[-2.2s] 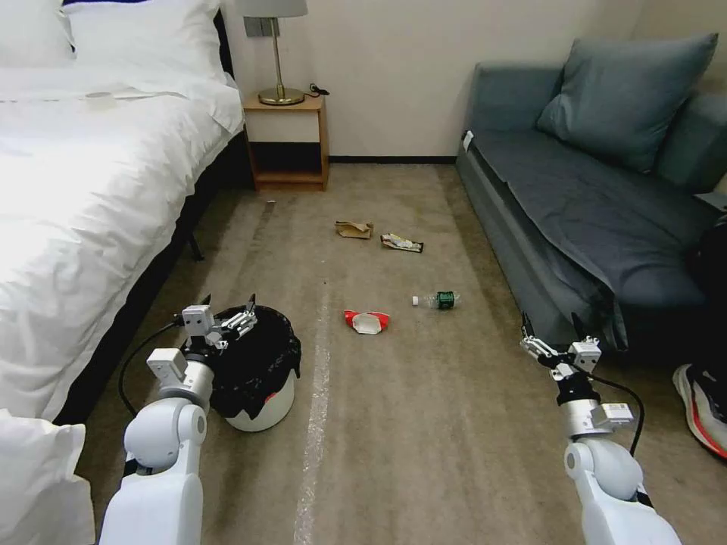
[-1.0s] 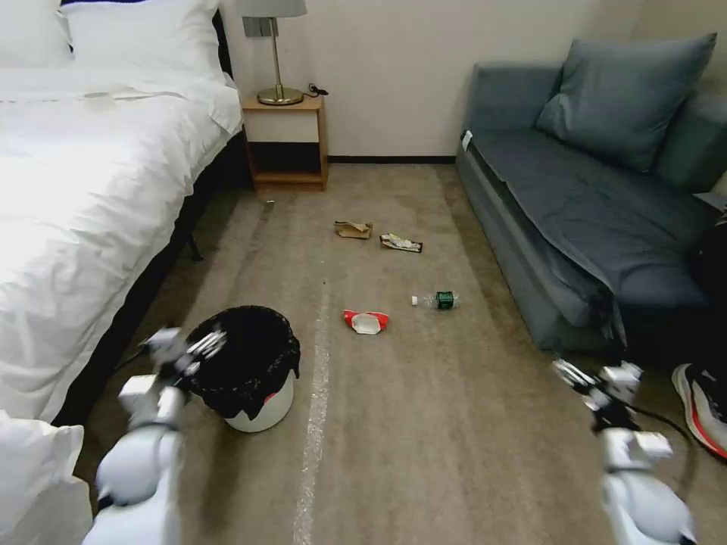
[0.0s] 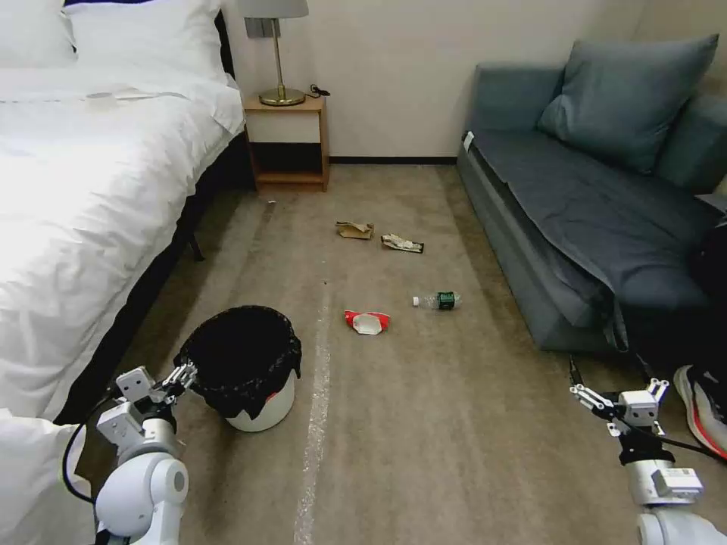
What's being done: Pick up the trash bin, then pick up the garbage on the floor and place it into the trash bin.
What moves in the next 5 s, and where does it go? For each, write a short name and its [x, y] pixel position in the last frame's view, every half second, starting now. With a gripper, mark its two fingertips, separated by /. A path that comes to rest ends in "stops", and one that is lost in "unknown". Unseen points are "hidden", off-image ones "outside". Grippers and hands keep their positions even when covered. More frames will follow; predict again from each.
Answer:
white trash bin with black liner: [241, 367] [241, 367] [241, 367] [241, 367] [241, 367] [244, 368] [220, 351] [220, 350] [225, 353] [225, 361] [225, 360]
robot's left gripper: [138, 380]/[188, 356] [166, 379]/[204, 348] [173, 385]/[207, 352] [182, 394]/[209, 363] [193, 380]/[205, 367] [196, 379]/[198, 377] [165, 352]/[168, 350] [159, 340]/[162, 339] [161, 346]/[164, 345] stops
robot's right gripper: [634, 355]/[571, 360] [613, 365]/[554, 374] [608, 373]/[550, 384] [598, 373]/[541, 386] [589, 377]/[534, 390] [590, 377]/[534, 390] [594, 373]/[537, 385] [599, 360]/[542, 363] [592, 346]/[535, 352] stops

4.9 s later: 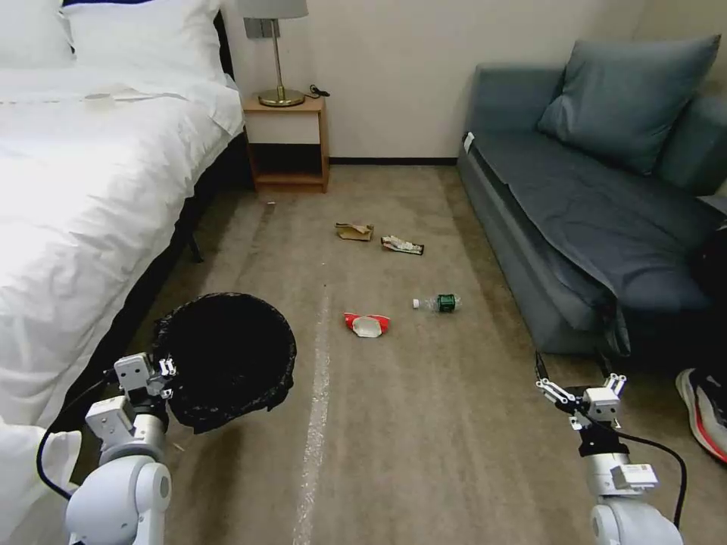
white trash bin with black liner: [225, 360] [224, 359] [223, 358] [222, 358] [221, 357] [220, 357] [220, 357] [220, 358] [228, 361] [245, 361] [262, 356]
clear plastic bottle with green label: [438, 303] [441, 311] [443, 319] [445, 327] [449, 342] [452, 356] [457, 372] [462, 388] [467, 403] stops
crushed red and white paper cup: [367, 325] [367, 334] [368, 343] [368, 352] [368, 369] [369, 386] [370, 403] [371, 421] [374, 438] stops
robot's left gripper: [163, 349]/[166, 349] [161, 349]/[164, 348] [161, 348]/[164, 347] [159, 349]/[162, 348] [159, 349]/[162, 348] [159, 347]/[162, 346] [157, 349]/[160, 348] [158, 350]/[161, 349] [157, 357]/[161, 356] [187, 350]/[190, 349] [212, 345]/[215, 344]
robot's right gripper: [596, 349]/[539, 354] [596, 351]/[539, 355] [599, 351]/[541, 356] [598, 351]/[541, 356] [596, 351]/[539, 356] [594, 351]/[537, 357] [591, 352]/[535, 358] [591, 354]/[535, 360] [560, 352]/[509, 369] [538, 341]/[499, 370] [519, 347]/[493, 381]

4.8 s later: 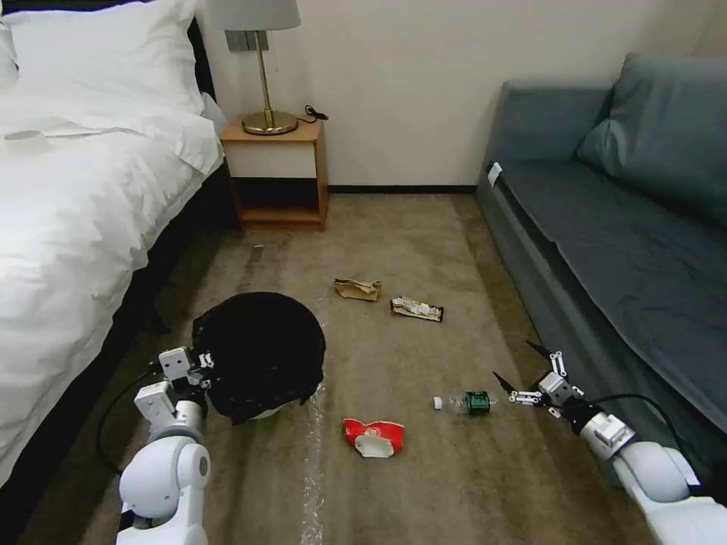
white trash bin with black liner: [259, 357] [266, 356] [274, 356] [278, 356] [275, 357] [273, 357] [275, 357] [277, 357] [281, 358] [289, 355] [292, 355]
clear plastic bottle with green label: [467, 403] [467, 403] [467, 403] [467, 403] [467, 403] [467, 403] [467, 404] [467, 404] [460, 325] [400, 266] [324, 283]
robot's left gripper: [205, 346]/[208, 345] [221, 344]/[224, 344] [227, 344]/[230, 343] [222, 345]/[225, 344] [224, 345]/[226, 344] [216, 348]/[219, 347] [220, 345]/[222, 345] [220, 346]/[222, 345] [224, 347]/[227, 346] [235, 343]/[237, 342] [238, 343]/[241, 342]
robot's right gripper: [527, 345]/[496, 377] [499, 360]/[481, 397] [478, 355]/[470, 391] [472, 370]/[471, 408] [456, 377]/[457, 413] [467, 388]/[468, 425] [473, 396]/[471, 423] [476, 403]/[475, 412] [465, 330]/[461, 336] [402, 271]/[396, 276] [320, 293]/[314, 299]

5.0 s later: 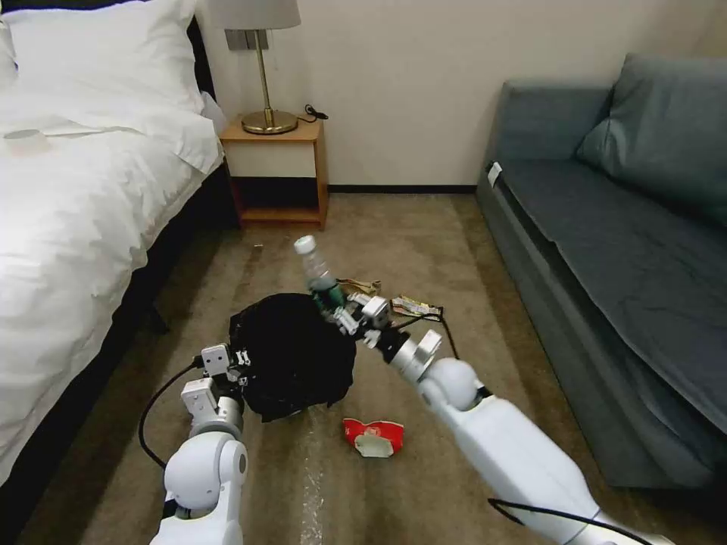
white trash bin with black liner: [292, 355] [294, 355] [292, 355] [287, 356] [275, 353] [277, 353] [279, 355] stops
clear plastic bottle with green label: [324, 283] [299, 305] [287, 343] [282, 381] [273, 378] [274, 378] stops
robot's left gripper: [238, 343]/[241, 342] [242, 341]/[244, 341] [241, 342]/[244, 341] [229, 343]/[232, 342] [220, 342]/[222, 341] [221, 340]/[224, 340] [225, 341]/[227, 341] stops
robot's right gripper: [320, 293]/[314, 299] [298, 314]/[288, 325] [306, 306]/[279, 338] [356, 253]/[322, 283] [405, 284]/[381, 314] [405, 351]/[395, 388] [385, 398]/[384, 439] [375, 420]/[374, 462] [377, 422]/[376, 462] [378, 430]/[376, 450] [379, 436]/[379, 436]

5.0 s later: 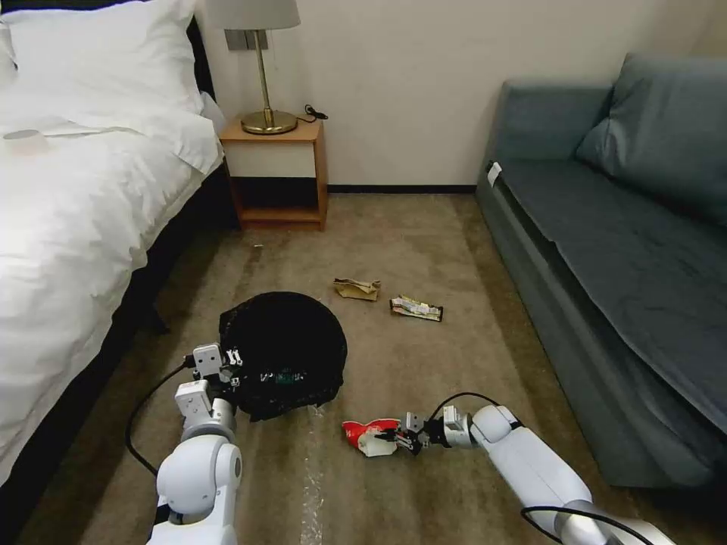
crushed red and white paper cup: [371, 437] [399, 392] [408, 304] [352, 286] [312, 318] [290, 349] [283, 374] stops
robot's right gripper: [379, 436]/[379, 436] [404, 390]/[404, 390] [427, 292]/[427, 292] [350, 289]/[350, 290] [309, 323]/[309, 323] [309, 328]/[297, 344] [395, 258]/[360, 278] [511, 293]/[469, 298] [543, 318]/[498, 321] stops

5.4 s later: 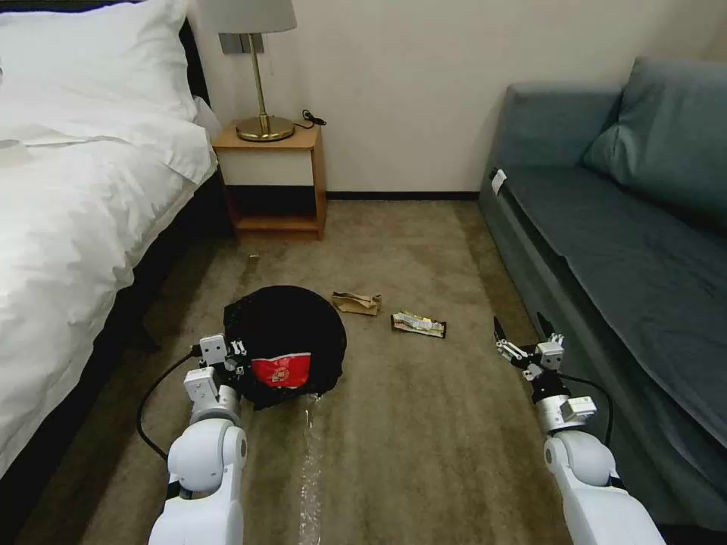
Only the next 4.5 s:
robot's left gripper: [232, 332]/[234, 332] [230, 332]/[233, 332] [230, 334]/[232, 333] [227, 332]/[230, 332] [225, 333]/[227, 332] [218, 331]/[220, 331] stops
robot's right gripper: [539, 315]/[496, 320] [537, 314]/[495, 320] [536, 316]/[494, 321] [531, 319]/[489, 325] [522, 320]/[479, 332] [478, 328]/[448, 357] [430, 331]/[411, 363] [436, 344]/[419, 373] [442, 367]/[427, 397] [438, 378]/[424, 408]

